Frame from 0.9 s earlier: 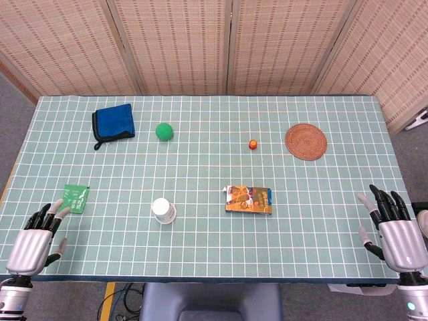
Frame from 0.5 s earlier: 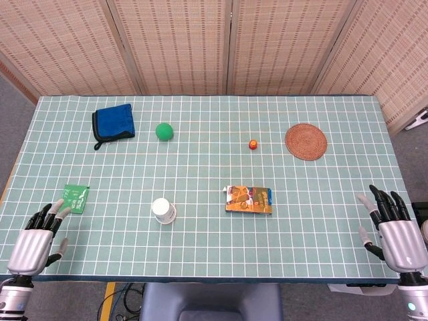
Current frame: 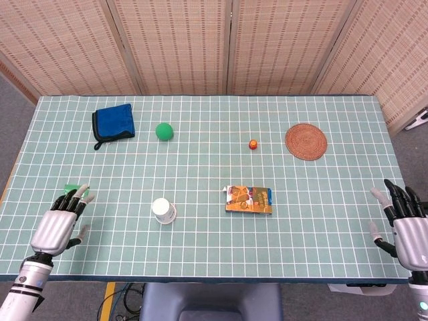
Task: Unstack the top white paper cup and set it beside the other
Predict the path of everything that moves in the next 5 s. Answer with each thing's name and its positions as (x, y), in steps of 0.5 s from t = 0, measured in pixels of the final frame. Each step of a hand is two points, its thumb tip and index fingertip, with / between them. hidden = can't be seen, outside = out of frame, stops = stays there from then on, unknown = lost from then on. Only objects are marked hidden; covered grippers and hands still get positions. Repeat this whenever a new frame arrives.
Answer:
white paper cup: (163, 211) (163, 211) (163, 211) (163, 211) (163, 211) (164, 211) (166, 212) (167, 211) (166, 209) (165, 205) (160, 203)
left robot hand: (87, 226)/(93, 196) (114, 222)/(123, 191) (139, 219)/(150, 189) (152, 219)/(163, 191) (157, 220)/(167, 193) (156, 219)/(166, 197) (158, 219)/(168, 198) (160, 219)/(169, 197) (158, 215)/(168, 193) (157, 211)/(167, 189) (152, 211)/(162, 187)
right robot hand: (372, 223)/(372, 189) (362, 217)/(362, 185) (363, 215)/(362, 182) (368, 215)/(367, 181) (368, 215)/(367, 181) (368, 215)/(367, 182) (371, 215)/(370, 182) stops

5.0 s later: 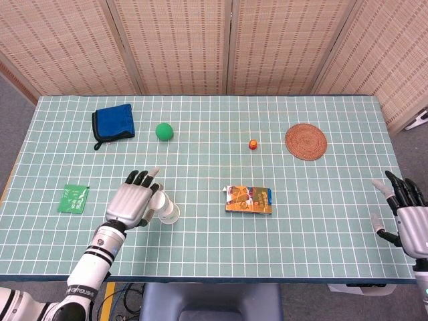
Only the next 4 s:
white paper cup: (160, 203) (137, 201) (125, 207) (131, 211) (135, 212) (137, 212) stops
left robot hand: (152, 211)/(162, 187) (130, 211)/(138, 186) (119, 216)/(126, 192) (123, 219)/(130, 196) (127, 219)/(134, 198) (130, 218)/(137, 198) (130, 219)/(138, 191) (110, 223)/(116, 189) (42, 245)/(37, 209)
right robot hand: (373, 213)/(373, 181) (370, 215)/(369, 182) (365, 217)/(364, 184) (365, 217)/(364, 184) (367, 216)/(365, 183) (368, 216)/(367, 183) (369, 215)/(368, 183) (363, 220)/(362, 189) (359, 224)/(356, 192)

